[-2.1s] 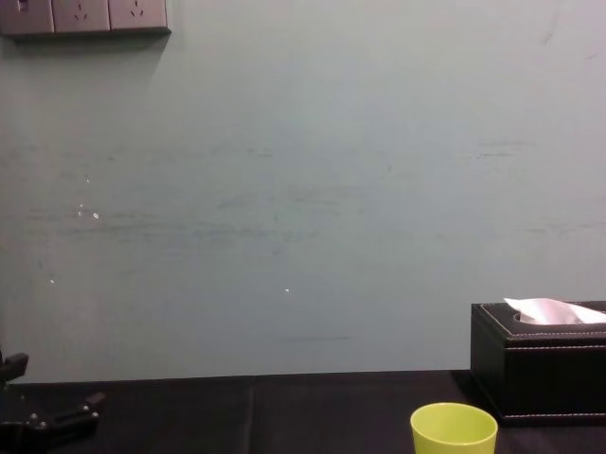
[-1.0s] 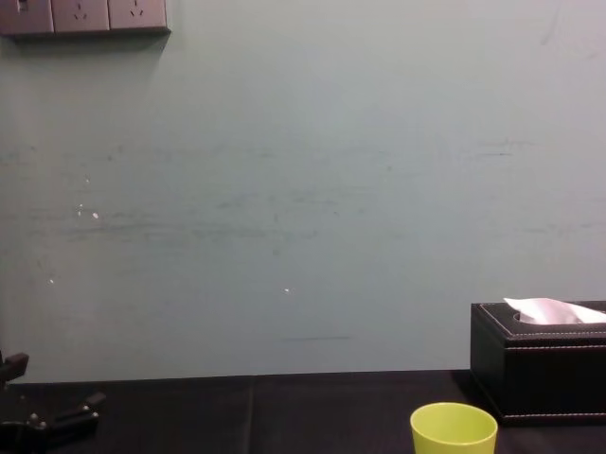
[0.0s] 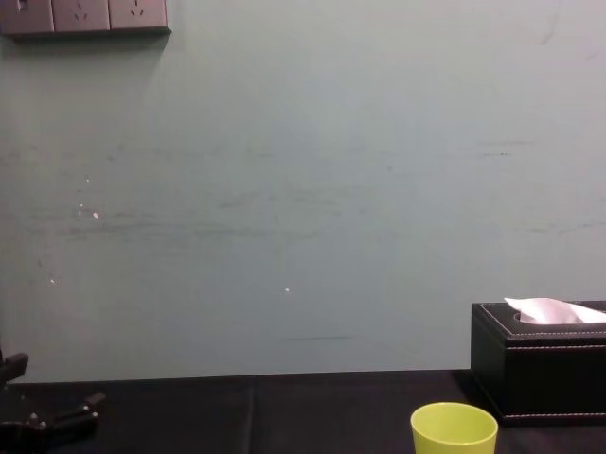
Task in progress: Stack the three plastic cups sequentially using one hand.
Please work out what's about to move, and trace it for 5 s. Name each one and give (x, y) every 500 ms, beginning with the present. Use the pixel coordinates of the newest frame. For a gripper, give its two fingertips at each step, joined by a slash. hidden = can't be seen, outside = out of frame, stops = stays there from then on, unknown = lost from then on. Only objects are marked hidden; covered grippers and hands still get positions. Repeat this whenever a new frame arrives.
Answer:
purple plastic cup: hidden (594, 452) (566, 390) (524, 335) (479, 346) (456, 367) (455, 379) (454, 391) (456, 422) (457, 447) (457, 447)
right gripper: outside outside (540, 382)/(576, 355) (494, 325)/(530, 306) (450, 340)/(486, 319) (427, 362)/(463, 339) (427, 375)/(462, 351) (426, 389)/(461, 362) (423, 390)/(467, 354) (428, 399)/(476, 352) (458, 434)/(499, 374)

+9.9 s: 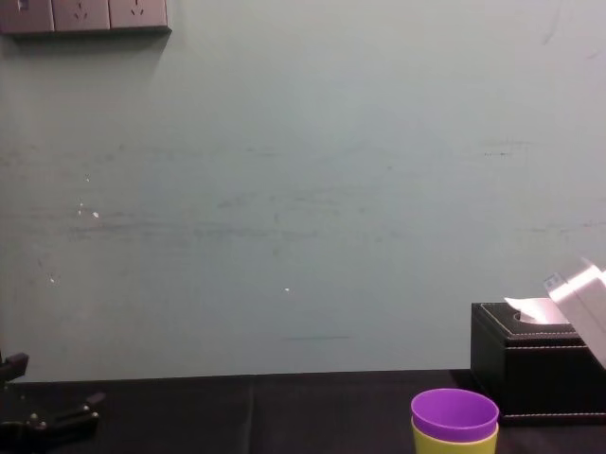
blue plastic cup: hidden hidden hidden (427, 432) (443, 400) (458, 367) (470, 342) (467, 348) (466, 355) (463, 361) (460, 370)
right gripper: outside outside outside (405, 428)/(446, 404) (420, 392)/(460, 372) (435, 356)/(475, 340) (446, 328)/(486, 316) (442, 335)/(482, 322) (441, 343)/(481, 329) (437, 351)/(477, 336) (433, 362)/(472, 345)

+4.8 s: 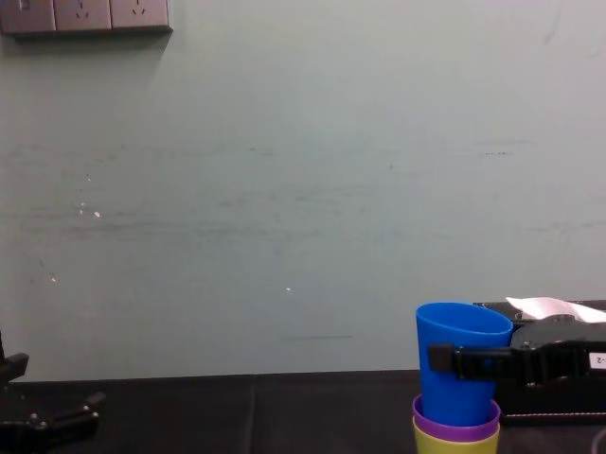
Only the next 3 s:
blue plastic cup: (461, 367) (458, 376) (458, 395) (458, 415) (457, 435) stops
right gripper: (435, 358)/(473, 341) (431, 369)/(469, 351) (443, 352)/(486, 334) (454, 334)/(503, 317) (466, 317)/(520, 301) (488, 331)/(545, 311) (501, 340)/(561, 317)

